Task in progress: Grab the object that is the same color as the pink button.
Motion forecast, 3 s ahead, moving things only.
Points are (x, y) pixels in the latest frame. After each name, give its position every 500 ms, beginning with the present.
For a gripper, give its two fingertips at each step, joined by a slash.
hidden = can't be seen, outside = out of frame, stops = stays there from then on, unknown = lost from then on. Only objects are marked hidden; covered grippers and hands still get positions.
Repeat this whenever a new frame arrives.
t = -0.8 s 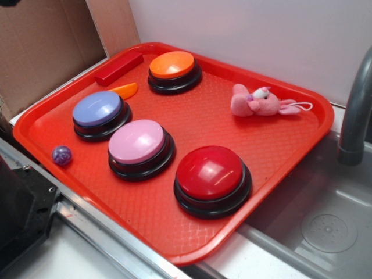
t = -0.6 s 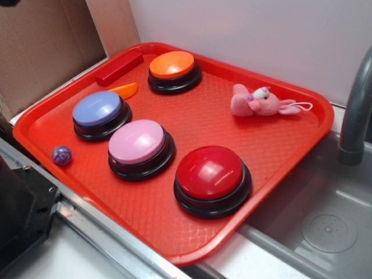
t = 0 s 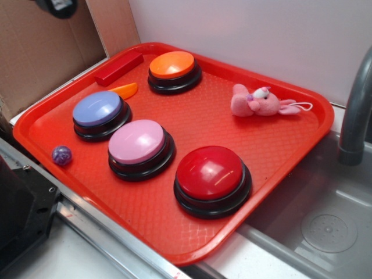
pink plush bunny: (263, 103) (263, 103) (263, 103) (263, 101) (260, 96) (231, 66) (174, 18)
robot's right gripper: outside/(69, 11) (150, 24)/(177, 42) (218, 64)/(245, 83) (237, 86)/(263, 107) (236, 95)/(258, 113) (226, 78)/(242, 89) (151, 24)/(168, 29)

